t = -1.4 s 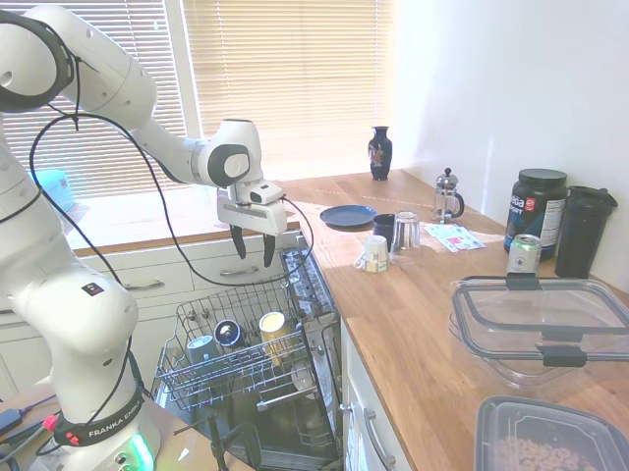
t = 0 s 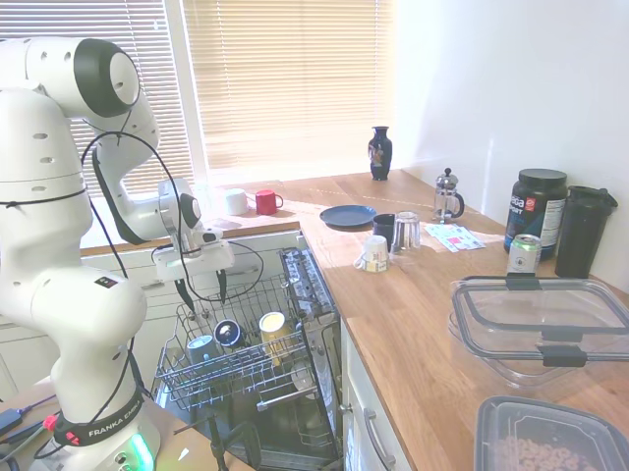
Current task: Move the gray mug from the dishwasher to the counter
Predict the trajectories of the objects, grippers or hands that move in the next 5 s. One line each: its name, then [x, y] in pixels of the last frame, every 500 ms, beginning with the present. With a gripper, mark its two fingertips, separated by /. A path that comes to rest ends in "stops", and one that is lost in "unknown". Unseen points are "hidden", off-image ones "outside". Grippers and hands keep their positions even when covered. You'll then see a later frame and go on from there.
gray mug: [204, 354] [204, 354] [204, 354] [204, 354] [204, 354] [204, 354] [204, 354] [204, 354] [204, 355] [204, 347] [208, 320]
gripper: [224, 301]/[196, 308] [220, 325]/[192, 337] [212, 337]/[183, 348] [204, 340]/[176, 350] [211, 349]/[184, 359] [214, 359]/[186, 369] [215, 364]/[187, 375] [210, 368]/[192, 375] [205, 370]/[198, 373] [207, 359]/[205, 360] [211, 333]/[209, 334]

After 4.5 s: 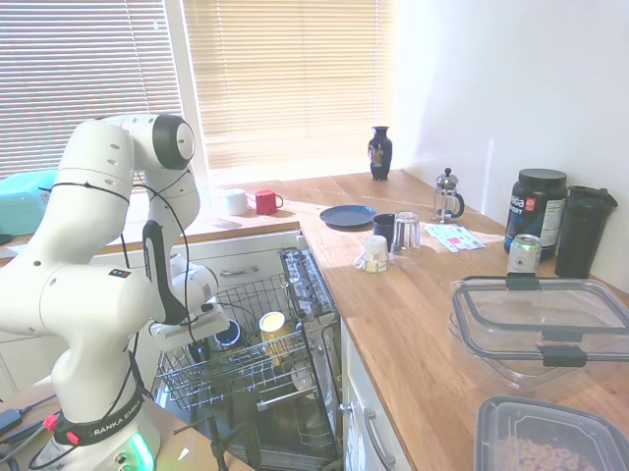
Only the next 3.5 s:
gray mug: [204, 347] [208, 320] [234, 263] [264, 223] [295, 219] [318, 235] [326, 235] [335, 236]
gripper: [207, 359]/[205, 360] [211, 333]/[209, 334] [224, 287]/[222, 287] [262, 233]/[261, 233] [299, 230]/[297, 230] [314, 247]/[313, 247] [325, 250]/[324, 250] [331, 247]/[329, 247]

